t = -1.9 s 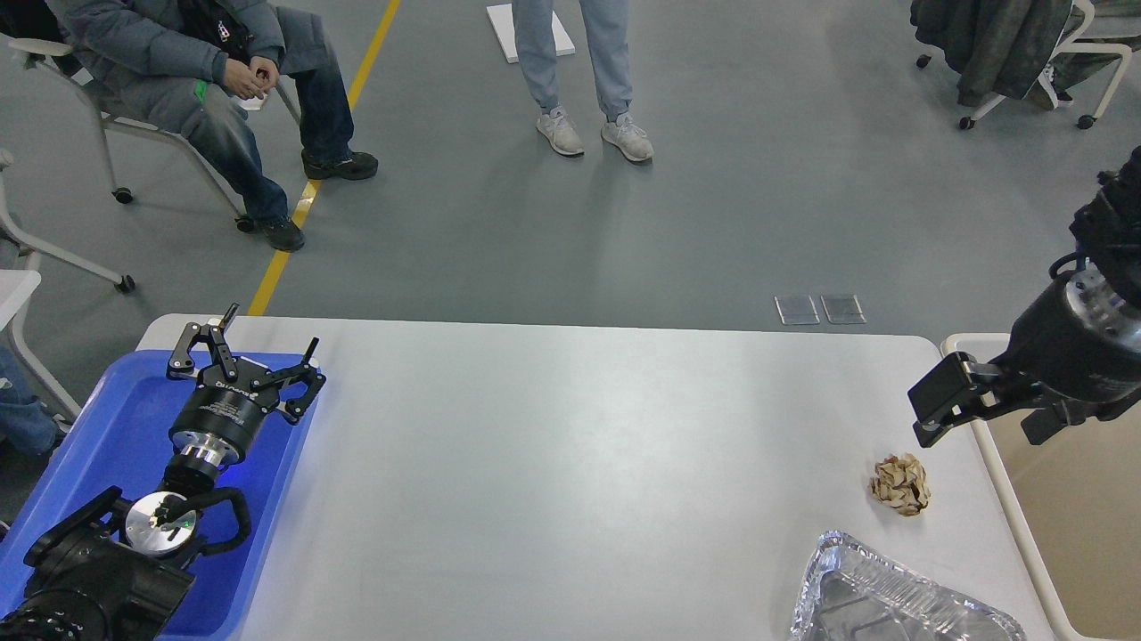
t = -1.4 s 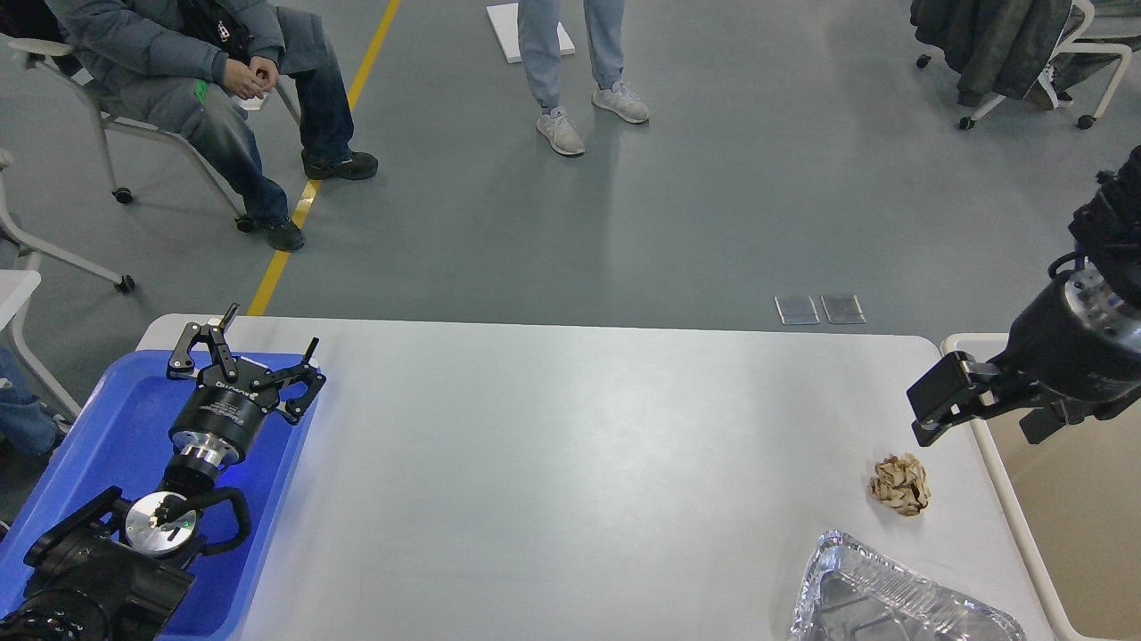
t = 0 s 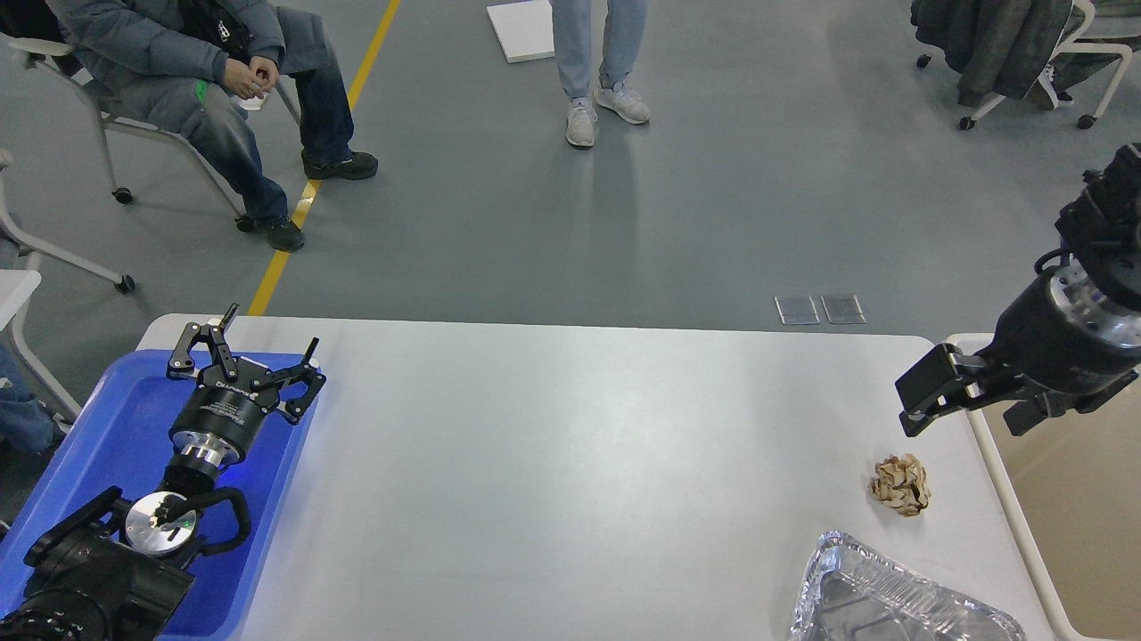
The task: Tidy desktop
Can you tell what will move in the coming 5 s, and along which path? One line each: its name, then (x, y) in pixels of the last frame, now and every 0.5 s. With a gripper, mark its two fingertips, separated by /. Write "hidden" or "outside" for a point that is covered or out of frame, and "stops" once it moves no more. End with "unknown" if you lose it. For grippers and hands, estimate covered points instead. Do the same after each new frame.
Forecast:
aluminum foil tray: (893, 630) (893, 630) (893, 630) (893, 630) (893, 630) (893, 630) (893, 630) (893, 630) (895, 630) (890, 613) (887, 590)
robot's right gripper: (888, 409)/(981, 411) (942, 400)/(1034, 404) (1056, 463)/outside (1062, 532)/outside (960, 578)/(1031, 559) (887, 584)/(941, 544) (868, 600)/(912, 551) (881, 618)/(921, 573) (891, 606)/(902, 594) (897, 597)/(897, 597) (893, 574)/(893, 574)

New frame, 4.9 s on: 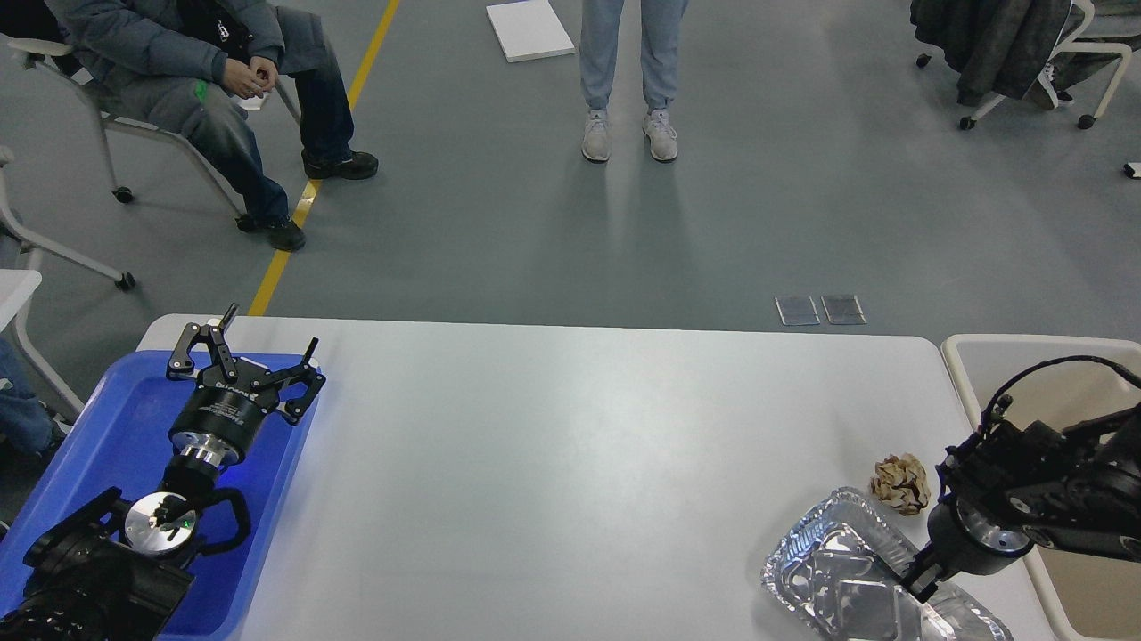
aluminum foil tray: (884, 595) (905, 561) (899, 518) (874, 481) (890, 418) (995, 367) (1101, 369) (1139, 395) (1139, 430) (1139, 463) (1139, 477)
robot's right gripper: (890, 582)/(890, 582) (908, 546)/(908, 546) (904, 492)/(904, 492) (872, 463)/(872, 463) (880, 395)/(880, 395) (995, 366)/(995, 366) (1128, 384)/(1128, 384) outside outside outside outside

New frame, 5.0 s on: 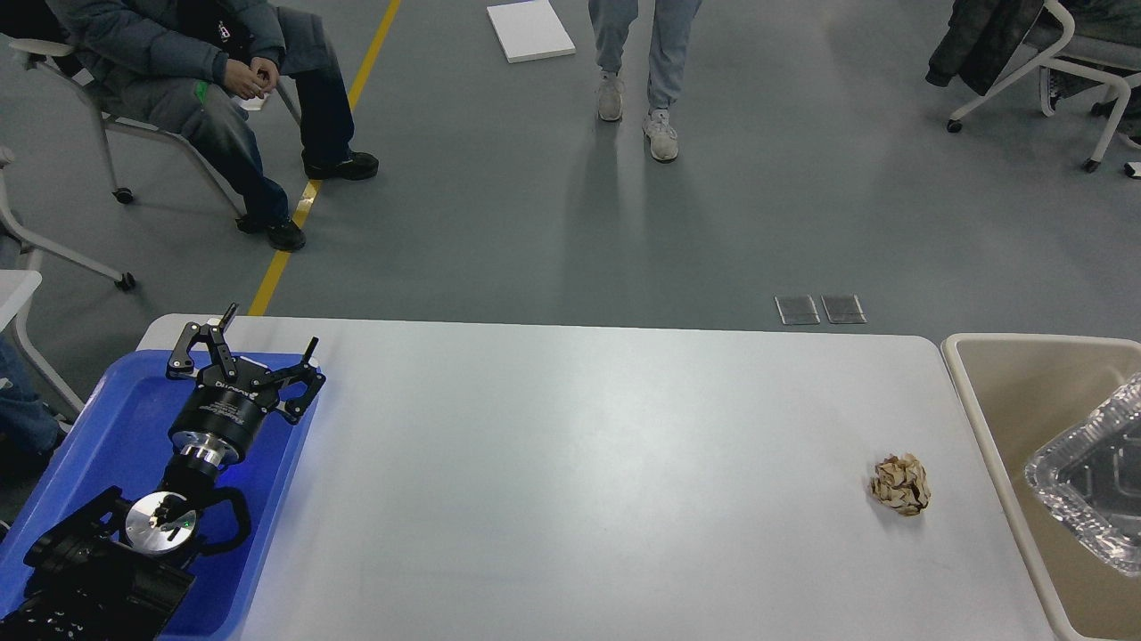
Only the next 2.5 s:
robot's right gripper: outside outside outside outside (1104, 70)/outside (980, 193)/(1072, 212)

